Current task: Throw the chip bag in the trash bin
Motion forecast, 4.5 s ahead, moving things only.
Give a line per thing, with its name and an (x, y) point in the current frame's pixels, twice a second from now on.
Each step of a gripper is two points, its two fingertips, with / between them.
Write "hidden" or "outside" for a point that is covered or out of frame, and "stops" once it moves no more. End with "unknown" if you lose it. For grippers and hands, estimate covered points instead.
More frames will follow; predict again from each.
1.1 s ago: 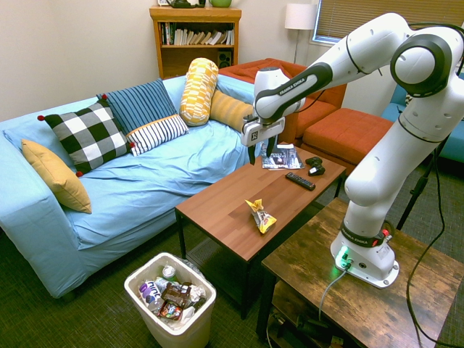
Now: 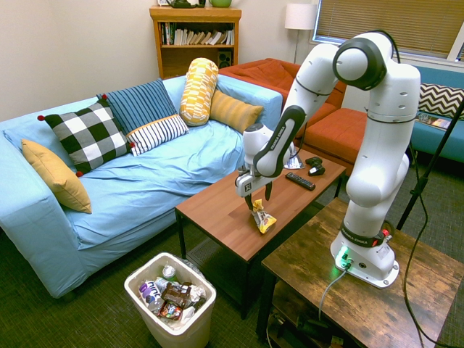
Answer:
yellow chip bag: (261, 216) (261, 216) (261, 216) (257, 212) (254, 208) (226, 225) (196, 246) (179, 257) (177, 262) (170, 282)
robot gripper: (252, 210)/(268, 201) (250, 216)/(267, 208) (251, 220)/(266, 213) (249, 213)/(258, 208) (247, 206)/(250, 204) (219, 222)/(222, 219) (187, 241)/(190, 239) (169, 253)/(172, 249) (167, 256)/(173, 250) (165, 258)/(178, 244)

